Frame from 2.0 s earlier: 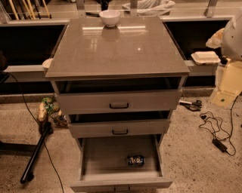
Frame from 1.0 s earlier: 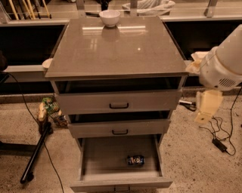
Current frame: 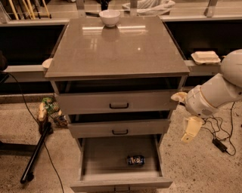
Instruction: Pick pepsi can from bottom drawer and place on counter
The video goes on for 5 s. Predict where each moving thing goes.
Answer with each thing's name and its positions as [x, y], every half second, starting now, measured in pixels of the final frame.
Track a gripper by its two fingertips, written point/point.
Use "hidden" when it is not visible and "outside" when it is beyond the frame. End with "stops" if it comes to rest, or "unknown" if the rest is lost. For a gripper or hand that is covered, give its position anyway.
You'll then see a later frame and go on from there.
robot gripper: [171, 98]/[185, 141] [166, 109]/[178, 150] [160, 120]/[172, 158] [157, 127]/[168, 164] [157, 130]/[168, 165] [157, 136]/[166, 168] [156, 141]/[161, 170] [155, 142]/[160, 170] [149, 144]/[152, 172] [143, 145]/[146, 173] [140, 147]/[143, 172]

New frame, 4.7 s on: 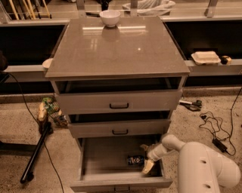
blue pepsi can: [136, 160] [136, 160] [136, 160] [136, 160] [139, 158] [141, 157] [142, 156] [143, 154] [147, 145] [144, 149] [145, 147]
robot gripper: [141, 146]/[144, 173] [140, 148]/[142, 171] [138, 151]/[140, 168] [138, 152]/[139, 167] [140, 151]/[141, 165] [142, 150]/[144, 164] [142, 149]/[144, 163] [143, 146]/[146, 160] [146, 138]/[150, 152] [143, 142]/[147, 156] [143, 139]/[148, 153]

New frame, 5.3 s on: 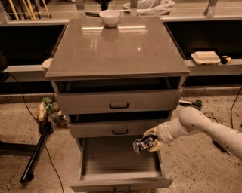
blue pepsi can: [145, 144] [147, 136] [150, 131] [160, 117] [165, 105] [167, 93] [169, 75] [164, 61] [161, 53] [160, 53] [158, 52]
robot gripper: [143, 136]/[149, 150] [146, 127]/[153, 143] [149, 122]/[156, 138] [158, 108]/[167, 124] [162, 96]/[173, 112] [165, 84]/[177, 101] [167, 66]/[175, 83] [164, 53]/[171, 71] [162, 45]/[166, 63] [161, 45]/[164, 62] [160, 44]/[161, 60]

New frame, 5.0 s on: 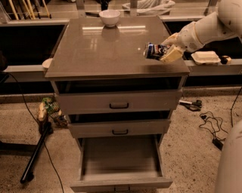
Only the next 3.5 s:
robot gripper: [160, 44]/[161, 60] [160, 44]/[160, 58] [160, 44]/[159, 57] [159, 44]/[157, 56] [159, 45]/[157, 56] [158, 44]/[156, 58] [158, 42]/[154, 61] [160, 43]/[157, 60]

